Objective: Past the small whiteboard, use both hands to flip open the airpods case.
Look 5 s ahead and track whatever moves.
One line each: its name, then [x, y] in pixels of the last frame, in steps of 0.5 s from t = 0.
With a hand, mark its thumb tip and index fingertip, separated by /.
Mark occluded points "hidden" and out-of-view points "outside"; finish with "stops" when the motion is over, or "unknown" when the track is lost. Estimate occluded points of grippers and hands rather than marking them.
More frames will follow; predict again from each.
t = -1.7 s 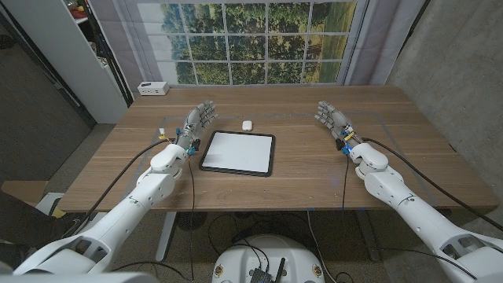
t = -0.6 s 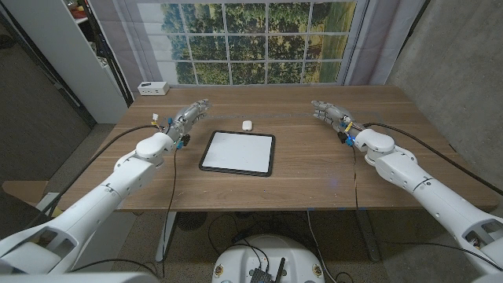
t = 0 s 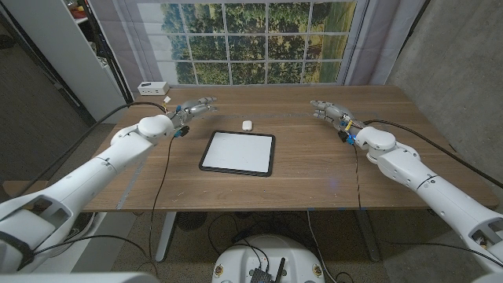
left robot hand: [217, 110]/[216, 99] [228, 115]/[226, 103] [236, 119]/[235, 105] [242, 123]/[240, 108] [245, 126]/[245, 113] [246, 127]/[249, 116] [244, 127]/[248, 117] [245, 128]/[248, 118] [246, 128]/[249, 119] stops
right robot hand: [314, 115]/[310, 102] [318, 114]/[315, 102] [325, 115]/[322, 103] [333, 118]/[331, 106] [340, 121]/[339, 109] [345, 124]/[344, 111] [346, 126]/[346, 113] [348, 127]/[348, 114] [350, 128]/[350, 115] stops

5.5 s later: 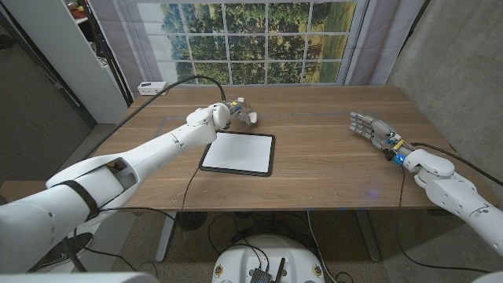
white AirPods case: [253, 117] [261, 104] [267, 94] [271, 90] [276, 90] [282, 91] [285, 93] [288, 94] [290, 94] stops
left robot hand: [250, 122]/[253, 112] [256, 107]/[259, 97] [262, 100]/[264, 87] [267, 97]/[269, 84] [273, 97]/[275, 83] [278, 97]/[280, 84] [280, 99]/[283, 87] [284, 100]/[285, 87] stops
right robot hand: [351, 127]/[351, 114] [345, 123]/[344, 111] [333, 119]/[331, 109] [320, 114]/[316, 104] [310, 109]/[305, 100] [301, 104]/[296, 97] [298, 99]/[294, 95] [296, 97]/[292, 92] stops

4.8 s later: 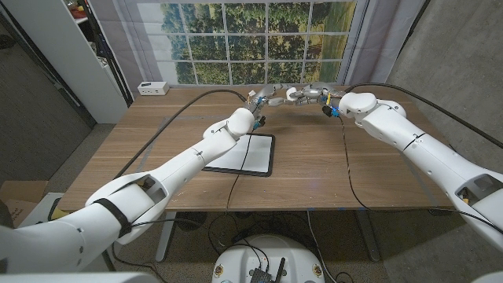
left robot hand: [287, 101]/[288, 87] [285, 94]/[284, 88] [285, 92]/[285, 87] [285, 90]/[286, 85] [286, 90]/[286, 86] [284, 92]/[285, 86] [284, 92]/[285, 86] [284, 91]/[285, 85] [283, 94]/[283, 88] [283, 97]/[282, 90] [283, 99]/[282, 92]

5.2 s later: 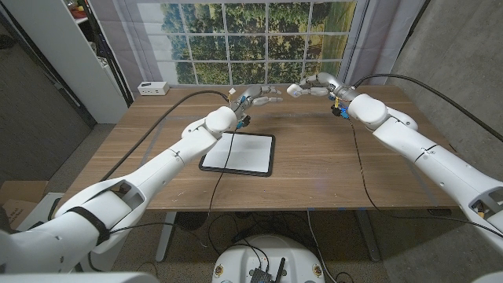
right robot hand: [300, 92]/[301, 84] [297, 97]/[297, 88] [296, 97]/[295, 90] [296, 96]/[295, 88] [295, 96]/[294, 89] [293, 97]/[293, 90] [294, 96]/[294, 89] stops

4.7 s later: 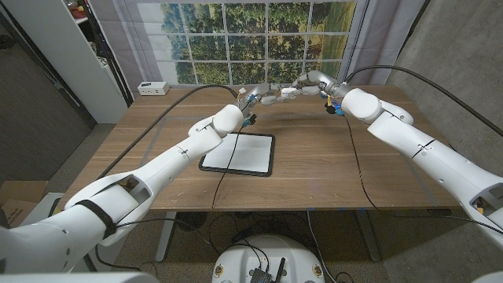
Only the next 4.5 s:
right robot hand: [295, 92]/[294, 86] [295, 92]/[293, 86] [295, 90]/[294, 85] [294, 89]/[295, 88] [293, 88]/[296, 91] [292, 88]/[297, 94] [292, 88]/[298, 94] [291, 87]/[294, 88] [291, 86]/[291, 81] [291, 86]/[288, 77]

